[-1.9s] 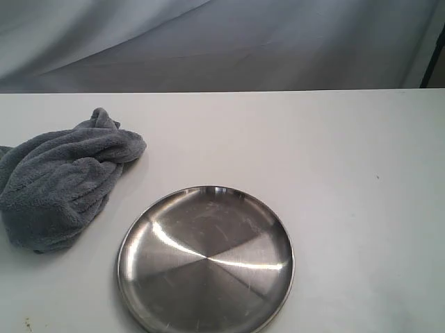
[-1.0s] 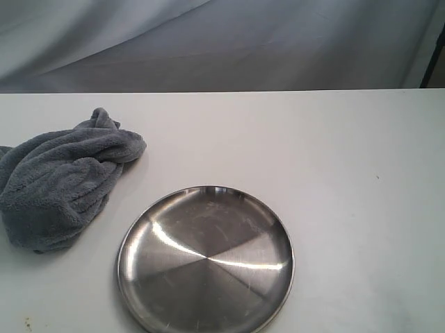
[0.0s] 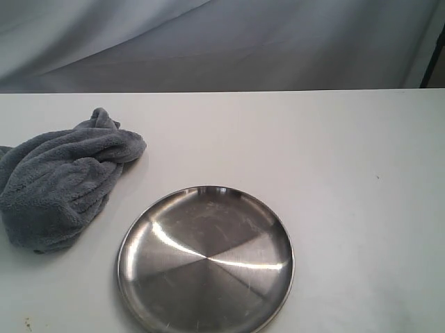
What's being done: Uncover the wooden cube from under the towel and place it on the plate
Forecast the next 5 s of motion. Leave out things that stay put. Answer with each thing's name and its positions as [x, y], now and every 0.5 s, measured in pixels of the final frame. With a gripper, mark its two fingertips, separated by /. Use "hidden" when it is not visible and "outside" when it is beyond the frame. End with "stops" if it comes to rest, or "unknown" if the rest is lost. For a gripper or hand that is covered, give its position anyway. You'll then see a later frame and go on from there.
black robot gripper: outside outside [17, 137]/[21, 128] [16, 179]/[23, 170] [73, 208]/[80, 200] [97, 199]/[104, 193] [73, 188]/[80, 181] [64, 236]/[73, 229] [50, 232]/[59, 224] [34, 193]/[41, 184] [17, 154]/[22, 143]

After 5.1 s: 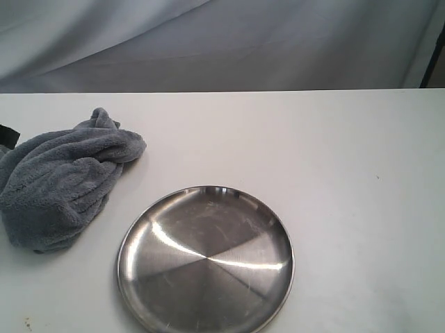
grey towel: [64, 180] [64, 180] [64, 180] [64, 180] [64, 180] [63, 180] [60, 173] [47, 154] [47, 149] [48, 129] [48, 118]
black robot gripper: [14, 146]/[19, 135] [21, 144]/[23, 130] [43, 177]/[36, 154] [57, 162]/[49, 139] [68, 172]/[61, 149] [58, 157]/[63, 148] [52, 137]/[56, 127] [17, 90]/[20, 77] [15, 78]/[18, 65] [5, 61]/[6, 51] outside

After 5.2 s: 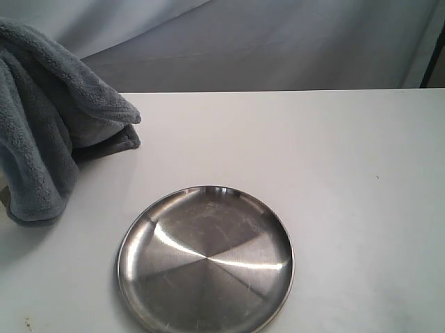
grey towel: [48, 116] [50, 102] [42, 159] [50, 172] [63, 171] [74, 160] [80, 139] [67, 103] [54, 80] [46, 109] [43, 162]
wooden cube: [8, 189] [8, 189] hidden hidden hidden hidden [75, 170] stops
black robot gripper: outside outside outside outside [59, 172]/[64, 164] [62, 144]/[66, 135] [66, 107]/[70, 97] outside outside outside outside

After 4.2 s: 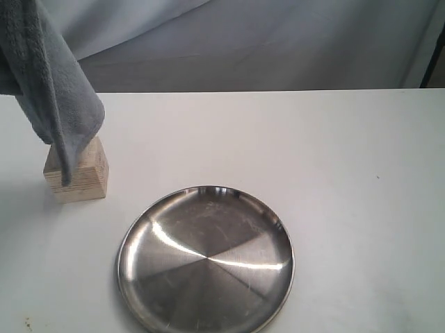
grey towel: [49, 78] [45, 130] [41, 183] [40, 235] [48, 278] [51, 292] [51, 289] [51, 285] [51, 282] stops
black robot gripper: outside outside outside outside outside outside outside outside [35, 258]/[31, 234] [26, 148]/[6, 132] [76, 136]/[57, 118]

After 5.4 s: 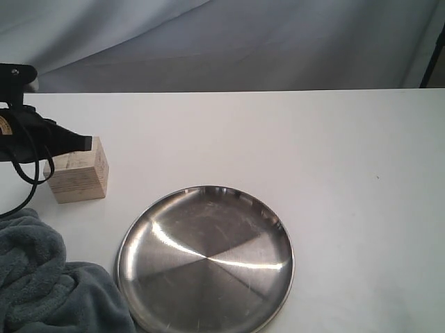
wooden cube: [76, 170] [76, 170] [76, 170] [76, 170] [76, 172] [69, 162] [58, 119] [136, 171] [171, 202] [188, 226] [199, 246]
black robot gripper: [90, 144]/[56, 123] [94, 138]/[59, 125] [98, 136]/[65, 127] [107, 147]/[75, 133] [109, 150]/[79, 136] [101, 142]/[72, 128] [89, 109]/[51, 82] [165, 173]/[121, 142] [197, 211]/[155, 180] [212, 236]/[171, 203] [224, 255]/[181, 218]

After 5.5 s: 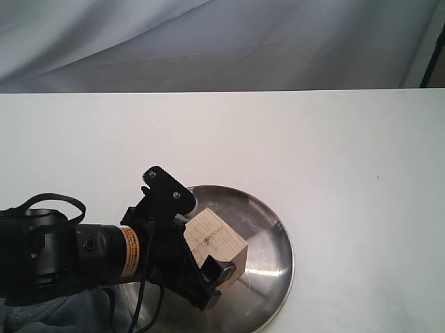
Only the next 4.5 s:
black robot gripper: [234, 268]/[191, 226] [239, 265]/[191, 222] [244, 257]/[191, 213] [245, 219]/[188, 165] [177, 117]/[108, 71] outside outside outside outside outside

